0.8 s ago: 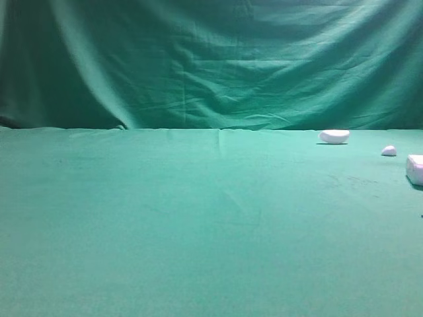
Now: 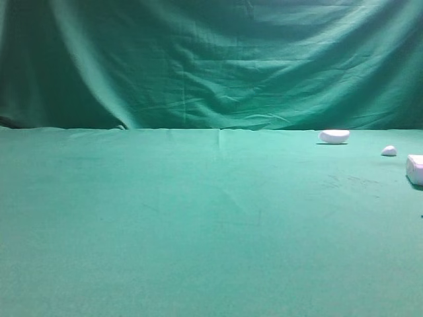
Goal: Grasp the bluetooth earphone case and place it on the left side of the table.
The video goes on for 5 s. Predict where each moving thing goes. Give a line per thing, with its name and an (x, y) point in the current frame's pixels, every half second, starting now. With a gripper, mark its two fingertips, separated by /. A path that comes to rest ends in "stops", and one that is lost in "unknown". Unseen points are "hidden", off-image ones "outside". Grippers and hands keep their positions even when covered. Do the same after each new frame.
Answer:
white earphone case: (420, 170) (420, 170) (420, 170) (420, 170) (420, 170) (420, 170) (420, 170) (382, 131) (237, 67) (83, 124) (37, 164)
black robot gripper: outside outside outside outside outside (402, 147)/(422, 147) (395, 174)/(422, 173) (363, 136)/(390, 130) (214, 69)/(251, 61) (57, 130)/(98, 119) (5, 165)/(65, 153)

